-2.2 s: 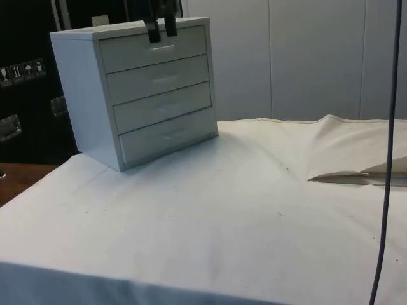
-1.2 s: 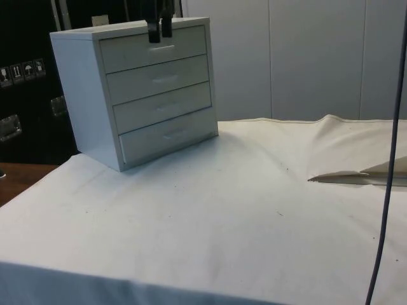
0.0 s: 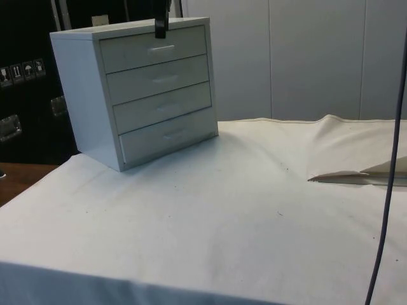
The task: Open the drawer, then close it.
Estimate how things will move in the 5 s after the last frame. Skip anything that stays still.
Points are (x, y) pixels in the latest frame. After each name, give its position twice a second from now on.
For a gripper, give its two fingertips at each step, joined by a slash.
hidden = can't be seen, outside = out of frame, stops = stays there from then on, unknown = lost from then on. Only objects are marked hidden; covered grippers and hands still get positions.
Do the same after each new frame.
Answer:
black robot gripper: (160, 37)/(164, 30) (162, 39)/(162, 30) (167, 45)/(163, 33) (169, 51)/(163, 37) (170, 56)/(162, 40) (172, 57)/(161, 40) (175, 59)/(160, 42) (176, 62)/(159, 45) (178, 65)/(158, 47) (181, 65)/(162, 47) (183, 58)/(163, 42)

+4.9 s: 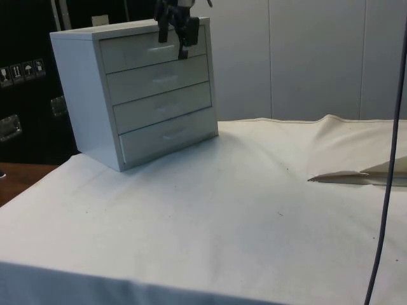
black robot gripper: (182, 58)/(163, 41) (183, 59)/(163, 42) (184, 59)/(163, 42) (183, 63)/(163, 46) (183, 67)/(163, 47) (180, 65)/(164, 49) (175, 61)/(165, 51) (170, 58)/(166, 53) (171, 57)/(169, 54) (174, 58)/(172, 54) (177, 58)/(175, 54)

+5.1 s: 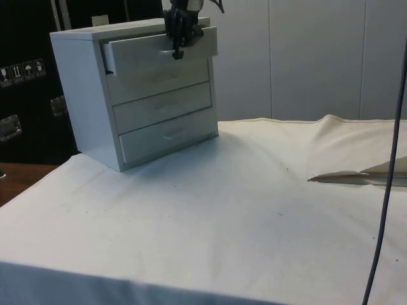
white drawer with handle: (160, 51) (163, 47) (167, 49) (170, 50) (173, 53) (173, 56) (172, 58) (172, 60) stops
black robot gripper: (178, 58)/(176, 54) (186, 53)/(183, 49) (194, 54)/(191, 51) (202, 56)/(199, 53) (207, 59)/(204, 55) (208, 62)/(204, 57) (217, 59)/(205, 50) (226, 56)/(205, 42) (234, 54)/(206, 36) stops

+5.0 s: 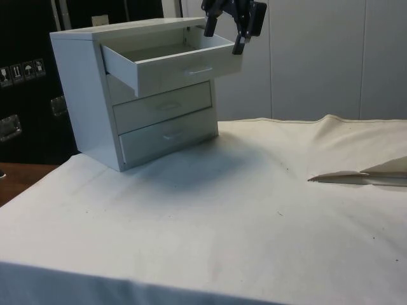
black robot gripper: (237, 53)/(209, 36) (235, 55)/(207, 36) (234, 56)/(205, 38) (233, 59)/(204, 40) (231, 61)/(202, 42) (228, 64)/(199, 44) (224, 70)/(196, 49) (221, 75)/(196, 56) (218, 78)/(197, 61) (214, 81)/(198, 67) (207, 76)/(205, 73)

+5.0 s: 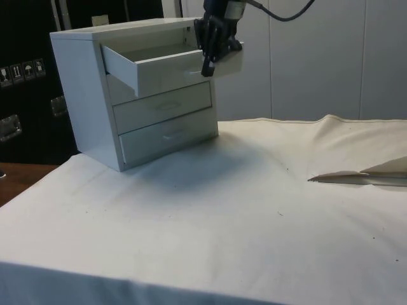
white drawer with handle: (171, 62) (171, 62) (171, 62) (171, 62) (171, 62) (170, 60) (168, 57) (167, 52) (164, 50) (162, 50) (159, 50)
black robot gripper: (207, 76)/(205, 73) (210, 71)/(207, 69) (210, 67)/(207, 65) (207, 65)/(205, 63) (203, 63)/(200, 61) (199, 58)/(196, 56) (195, 53)/(193, 50) (191, 47)/(189, 44) (187, 43)/(184, 41) (182, 41)/(180, 39) (179, 46)/(176, 44)

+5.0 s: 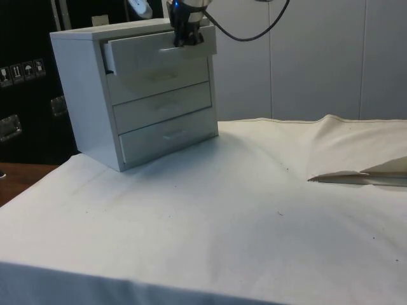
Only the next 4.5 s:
black robot gripper: (179, 46)/(176, 44) (178, 46)/(176, 44) (177, 42)/(175, 40) (175, 37)/(173, 35) (171, 35)/(169, 33) (175, 26)/(172, 24) (180, 19)/(178, 17) (183, 14)/(180, 12) (185, 13)/(183, 10) (188, 13)/(185, 11)

